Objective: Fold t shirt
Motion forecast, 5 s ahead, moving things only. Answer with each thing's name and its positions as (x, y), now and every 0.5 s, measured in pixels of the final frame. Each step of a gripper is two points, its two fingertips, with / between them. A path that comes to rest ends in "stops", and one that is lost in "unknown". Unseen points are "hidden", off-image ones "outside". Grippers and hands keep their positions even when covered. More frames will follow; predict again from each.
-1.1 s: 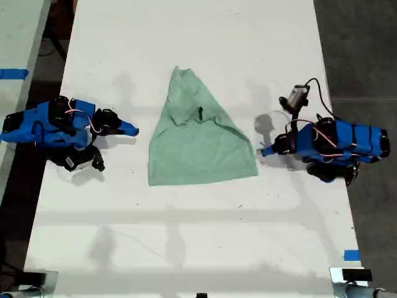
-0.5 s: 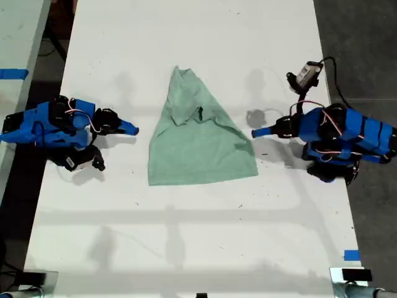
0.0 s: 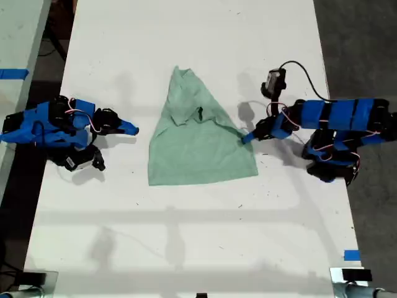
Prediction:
robot's right gripper: (259, 137)/(247, 138) (258, 143)/(257, 143) (234, 139)/(233, 139) (207, 147)/(199, 150) (242, 151)/(235, 152) (270, 174)/(269, 174) (268, 172)/(268, 173) (265, 155)/(265, 155) stops

